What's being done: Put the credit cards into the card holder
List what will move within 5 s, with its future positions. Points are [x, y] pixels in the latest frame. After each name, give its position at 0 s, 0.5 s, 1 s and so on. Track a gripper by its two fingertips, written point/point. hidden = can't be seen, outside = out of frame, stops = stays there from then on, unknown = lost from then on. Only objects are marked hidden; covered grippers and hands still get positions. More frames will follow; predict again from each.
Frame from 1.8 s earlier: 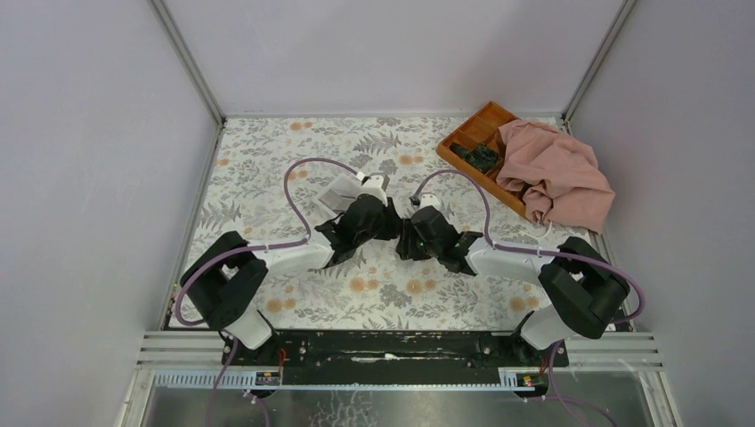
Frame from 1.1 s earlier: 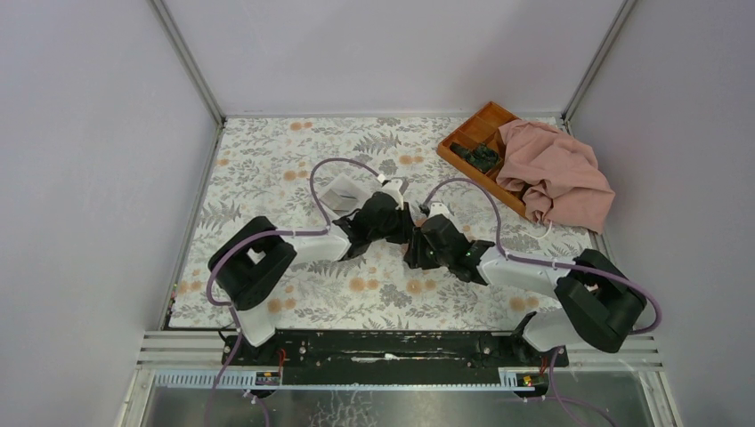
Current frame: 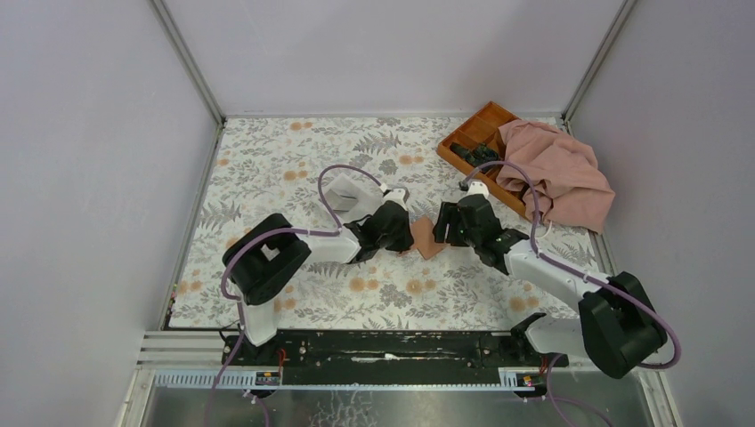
tan leather card holder: [427, 237] [428, 235] [430, 229] [433, 223] [434, 219] hidden [406, 241] hidden hidden [412, 254] [412, 254]
robot's left gripper: [410, 239]/[411, 239] [408, 241]/[410, 241] [409, 240]/[410, 240] [408, 239]/[410, 239] [383, 230]/[388, 229] [351, 246]/[356, 245] [343, 252]/[348, 251] [344, 251]/[349, 250] [385, 247]/[392, 247] [397, 246]/[405, 246] [398, 244]/[406, 245]
robot's right gripper: [434, 230]/[455, 231] [431, 233]/[449, 236] [423, 234]/[434, 237] [426, 235]/[429, 236] [432, 219]/[436, 219] [426, 230]/[429, 228] [400, 255]/[413, 248] [395, 250]/[415, 244] [430, 241]/[451, 240] [432, 237]/[449, 236] [433, 235]/[443, 235]

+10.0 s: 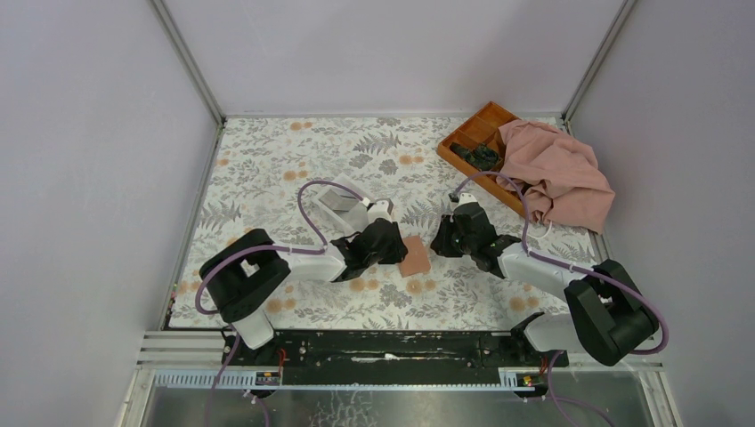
robot's right gripper: [432, 245]/[435, 245] [431, 244]/[436, 244] [431, 242]/[435, 242] [431, 242]/[432, 242] [429, 243]/[431, 243] [422, 245]/[424, 245] [420, 246]/[421, 246] [419, 247]/[420, 247] stops

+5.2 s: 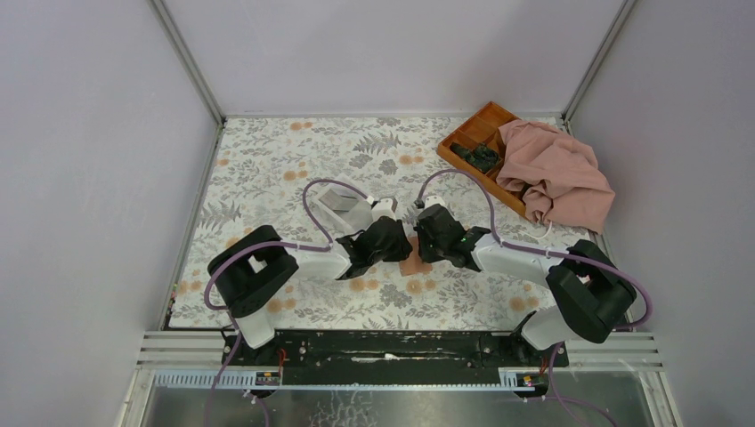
robot's right gripper: [420, 253]/[420, 253] [420, 253]/[420, 253] [419, 253]/[419, 253] [418, 252]/[418, 252] [418, 252]/[418, 252] [418, 253]/[418, 253] [413, 251]/[413, 251] [411, 251]/[419, 250] [416, 253]/[426, 251] [427, 252]/[437, 250] [427, 247]/[433, 246]

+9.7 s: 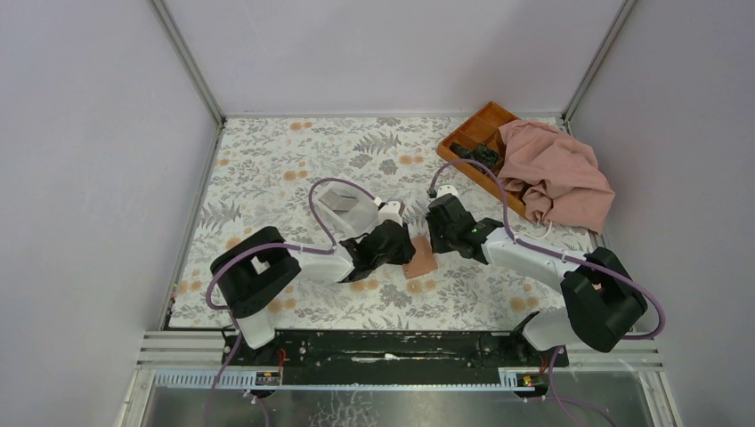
robot's left gripper: [409, 250]/[414, 250] [408, 250]/[413, 250] [408, 250]/[413, 250] [408, 250]/[413, 250] [407, 251]/[412, 251] [408, 251]/[412, 251] [407, 251]/[414, 252] [399, 256]/[407, 257] [390, 265]/[398, 266] stops
robot's right gripper: [432, 242]/[438, 241] [433, 245]/[436, 244] [431, 246]/[433, 246] [425, 249]/[428, 249] [422, 250]/[424, 250] [420, 250]/[421, 250] [421, 249]/[425, 248] [422, 249]/[427, 247] [425, 247]/[430, 245] stops

